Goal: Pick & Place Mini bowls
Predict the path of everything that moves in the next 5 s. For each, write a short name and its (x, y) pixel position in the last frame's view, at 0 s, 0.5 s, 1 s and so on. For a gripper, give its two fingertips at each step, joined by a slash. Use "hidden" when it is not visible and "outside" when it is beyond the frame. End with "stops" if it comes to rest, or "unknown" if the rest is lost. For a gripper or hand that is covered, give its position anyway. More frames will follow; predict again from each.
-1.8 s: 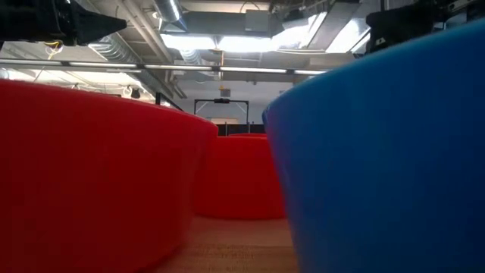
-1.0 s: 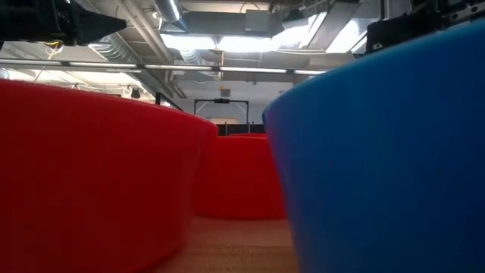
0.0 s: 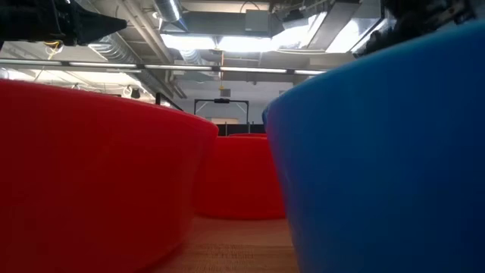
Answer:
blue mini bowl: hidden hidden hidden hidden hidden hidden hidden (378, 34) (401, 33) (388, 24) (369, 23)
robot's right gripper: (358, 52)/(357, 53) (379, 98)/(379, 99) (390, 118)/(385, 121) (382, 147)/(373, 146) (387, 169)/(376, 167) (386, 177)/(381, 176) (363, 148)/(362, 148) (366, 51)/(366, 51) (382, 59)/(382, 59) (368, 45)/(367, 45) (353, 35)/(353, 35)

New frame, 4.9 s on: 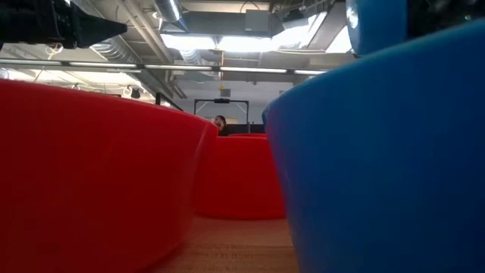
blue mini bowl: (378, 17) (330, 47) (282, 77) (274, 96) (276, 113) (277, 130) hidden hidden hidden hidden hidden
robot's right gripper: (360, 40)/(360, 41) outside (283, 59)/(283, 59) (292, 124)/(292, 124) (292, 128)/(292, 128) (297, 129)/(297, 129) (299, 141)/(299, 140) (299, 141)/(302, 141) (293, 129)/(297, 128) (242, 71)/(242, 71) outside

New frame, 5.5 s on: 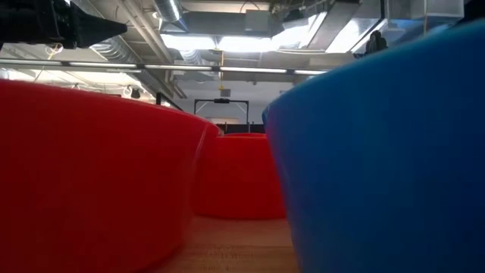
robot's left gripper: (126, 29)/(126, 29) (127, 32)/(127, 31) (127, 32)/(127, 32) (126, 30)/(126, 30) (126, 30)/(126, 30) (126, 30)/(126, 30) (125, 22)/(125, 22) (123, 15)/(123, 15) outside stops
robot's right gripper: outside outside outside outside (396, 38)/(396, 38) (373, 73)/(373, 73) (380, 39)/(379, 40) (408, 11)/(407, 12) (412, 6)/(411, 7) (422, 27)/(420, 28) (416, 32)/(415, 32)

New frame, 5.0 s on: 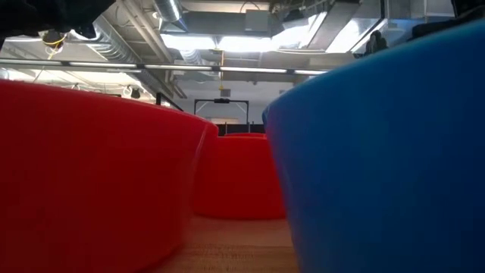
robot's left gripper: outside outside (138, 24)/(138, 24) (64, 83)/(63, 83) (73, 107)/(56, 104) (78, 134)/(54, 136) (75, 163)/(53, 167) (72, 150)/(48, 152) (72, 140)/(47, 139) (67, 141)/(43, 144) (60, 159)/(34, 165)
robot's right gripper: (416, 32)/(415, 32) (415, 34)/(413, 34) (409, 35)/(408, 36) (410, 35)/(409, 35) (411, 39)/(409, 40) stops

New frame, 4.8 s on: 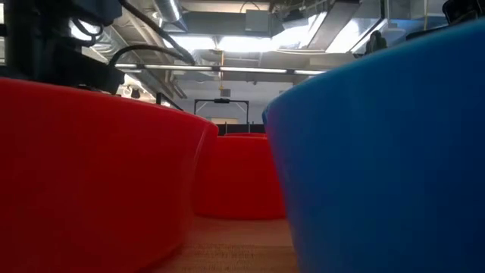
purple mini bowl: hidden hidden (89, 118) (91, 63) (112, 106) (179, 21) (222, 47) (212, 114) (211, 122) (210, 131) (210, 141)
robot's left gripper: (55, 159)/(31, 164) (63, 161)/(49, 164) (95, 101)/(95, 101) (109, 75)/(109, 75) (100, 116)/(100, 116) (165, 27)/(165, 27) (209, 45)/(209, 45) (199, 107)/(200, 107) (194, 115)/(194, 115) (193, 124)/(193, 124) (191, 128)/(193, 128)

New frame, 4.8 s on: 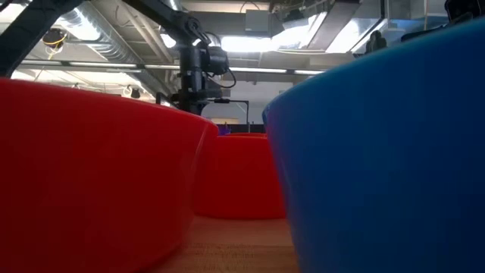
robot's left gripper: (192, 128)/(193, 128) (192, 120)/(196, 121) (203, 14)/(202, 8) outside (142, 25)/(142, 25) (144, 26)/(144, 26) (145, 31)/(145, 31) (145, 31)/(145, 31) (145, 36)/(145, 36) stops
robot's right gripper: (405, 41)/(404, 41) (405, 41)/(404, 41) (405, 41)/(404, 41) (405, 37)/(403, 38) (404, 35)/(403, 36) (403, 44)/(402, 45) (378, 32)/(377, 32) (308, 48)/(308, 48) (254, 58)/(242, 70) (239, 106)/(227, 124) (248, 144)/(242, 150)

